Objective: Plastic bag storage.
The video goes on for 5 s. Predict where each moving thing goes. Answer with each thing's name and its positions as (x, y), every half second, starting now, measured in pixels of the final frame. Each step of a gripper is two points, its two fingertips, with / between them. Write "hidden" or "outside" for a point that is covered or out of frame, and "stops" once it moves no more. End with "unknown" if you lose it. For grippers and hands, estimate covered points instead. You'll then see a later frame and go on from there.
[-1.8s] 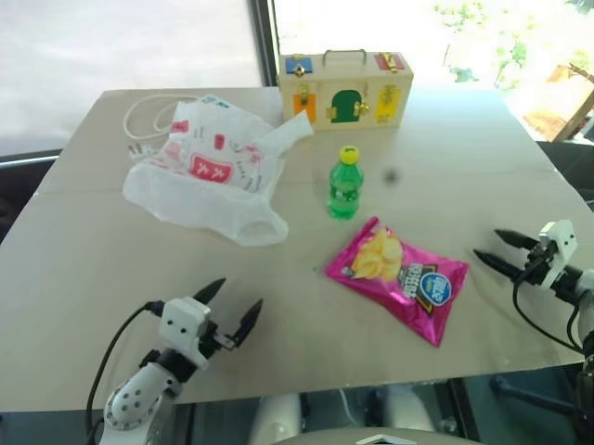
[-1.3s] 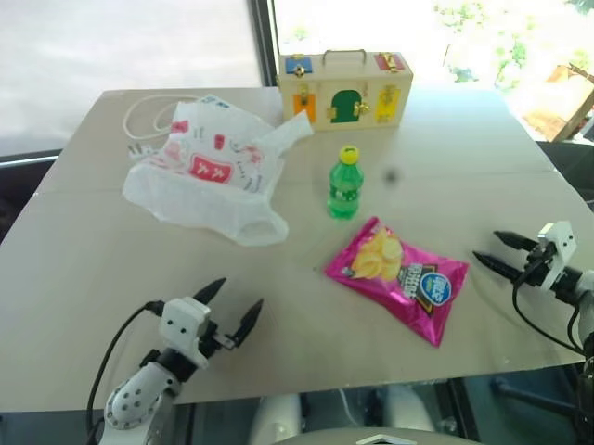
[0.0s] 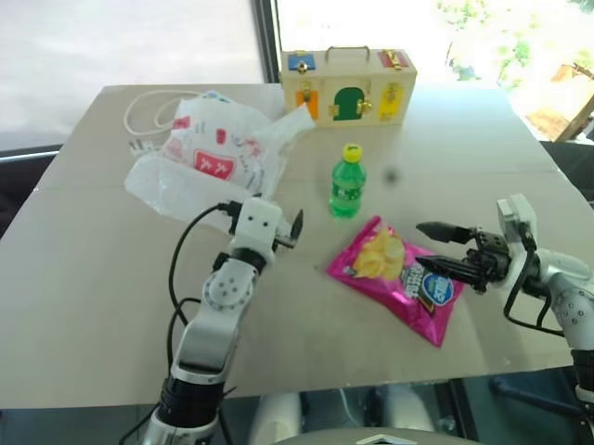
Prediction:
white plastic bag with red print: (213, 167) (214, 167) (209, 165) (203, 165) (201, 177) (196, 192) stops
pink bag of chips: (399, 279) (399, 279) (399, 279) (399, 279) (399, 279) (397, 278) (395, 282) (388, 295) (371, 298) (353, 300) (332, 294)
left gripper: (260, 196)/(302, 210) (245, 223)/(288, 229) (241, 231)/(275, 234) (244, 235)/(259, 237) (229, 252)/(235, 252) (201, 272)/(206, 271) (195, 279)/(199, 277) (200, 278)/(205, 277) (207, 275)/(211, 275) (214, 273)/(217, 273) (216, 277)/(220, 277)
right gripper: (415, 259)/(416, 226) (417, 259)/(418, 226) (418, 258)/(419, 226) (417, 257)/(418, 225) (412, 258)/(415, 225) (410, 265)/(416, 235) (415, 277)/(422, 254) (422, 291)/(425, 280) (428, 299)/(430, 287) (433, 307)/(435, 293) (398, 315)/(399, 307)

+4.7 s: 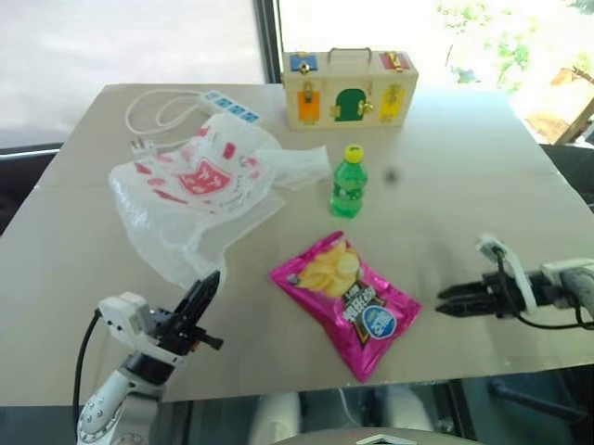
white plastic bag with red print: (201, 194) (197, 197) (197, 197) (189, 200) (187, 200) (187, 201) (185, 205) (182, 210) (178, 214) (182, 217) (185, 220)
pink bag of chips: (346, 301) (323, 288) (297, 273) (289, 275) (270, 287) (265, 287) (274, 271) (283, 254) (291, 240) (282, 229) (272, 218)
green soda bottle: (349, 184) (343, 184) (343, 184) (332, 184) (332, 184) (332, 184) (332, 183) (332, 183) (332, 183) (331, 181) (329, 178)
left gripper: (216, 272)/(220, 272) (216, 280)/(220, 280) (216, 276)/(220, 276) (224, 273)/(227, 273) (229, 273)/(233, 273) (235, 272)/(239, 273) (231, 267)/(235, 268) (227, 262)/(232, 263) (213, 254)/(218, 255) (228, 266)/(232, 267) (242, 278)/(247, 279)
right gripper: (435, 310)/(437, 296) (373, 319)/(374, 315) (343, 266)/(343, 263) (338, 248)/(339, 245) (285, 293)/(287, 289) (264, 290)/(265, 287) (279, 271)/(281, 268) (295, 252)/(297, 249) (308, 236)/(310, 234) (297, 226)/(299, 224) (286, 216)/(288, 213)

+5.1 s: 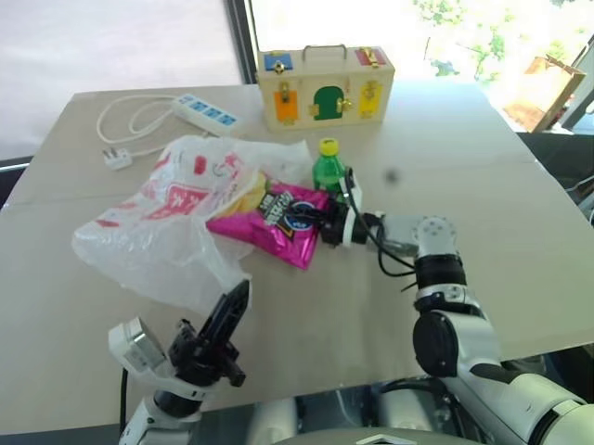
white plastic bag with red print: (186, 221) (200, 217) (209, 228) (213, 234) (213, 233) (212, 232) (213, 230) (212, 228) (213, 222) (211, 225) (209, 227)
pink bag of chips: (270, 216) (251, 198) (241, 219) (236, 239) (236, 243) (234, 244) (235, 244) (234, 243) (230, 240) (226, 244) (220, 247)
green soda bottle: (329, 178) (326, 176) (332, 182) (333, 183) (334, 183) (335, 183) (334, 185) (320, 196) (299, 210) (272, 223) (258, 232)
left gripper: (245, 280)/(250, 281) (277, 290)/(281, 291) (296, 307)/(299, 309) (279, 298)/(283, 299) (252, 274)/(255, 275) (244, 269)/(248, 270) (247, 266)/(251, 267) (248, 262)/(251, 263) (253, 250)/(257, 252) (268, 263)/(272, 265) (279, 273)/(283, 274)
right gripper: (284, 214)/(286, 211) (260, 201)/(262, 198) (246, 224)/(248, 221) (259, 245)/(270, 231) (297, 203)/(319, 172) (315, 168)/(337, 134) (317, 188)/(335, 162) (308, 187)/(321, 173) (301, 180)/(309, 186) (266, 214)/(274, 205) (242, 244)/(254, 220)

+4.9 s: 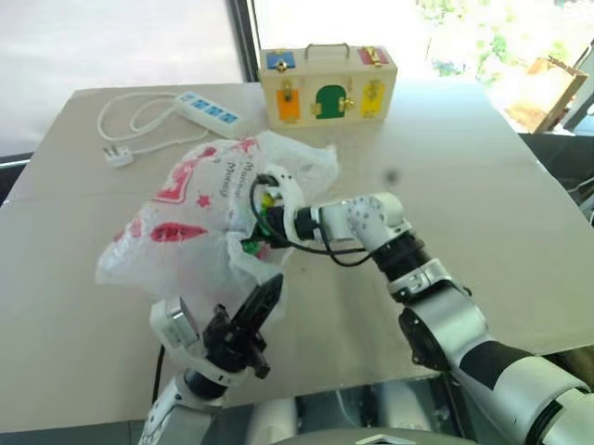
white plastic bag with red print: (210, 226) (208, 227) (207, 227) (207, 227) (206, 226) (204, 230) (203, 230) (206, 232) (209, 229) (241, 193) (275, 109)
pink bag of chips: (222, 247) (220, 247) (219, 247) (219, 247) (219, 247) (216, 249) (215, 249) (217, 250) (219, 250) (232, 236) (271, 165)
green soda bottle: (251, 234) (266, 229) (276, 225) (271, 232) (267, 237) (266, 244) (264, 243) (267, 242) (270, 241) (283, 238) (331, 159)
left gripper: (279, 273)/(283, 275) (278, 272)/(282, 273) (277, 270)/(280, 272) (276, 271)/(279, 273) (276, 271)/(279, 273) (276, 274)/(279, 276) (274, 276)/(278, 278) (272, 281)/(276, 283) (267, 281)/(271, 283) (238, 217)/(241, 219) (93, 0)/(97, 0)
right gripper: (239, 241)/(246, 220) (250, 231)/(261, 208) (259, 215)/(270, 194) (263, 215)/(265, 185) (249, 219)/(254, 189) (253, 195)/(265, 165) (303, 227)/(316, 191) (304, 174)/(327, 151) (306, 163)/(314, 157) (349, 143)/(352, 140) (444, 0)/(447, 0)

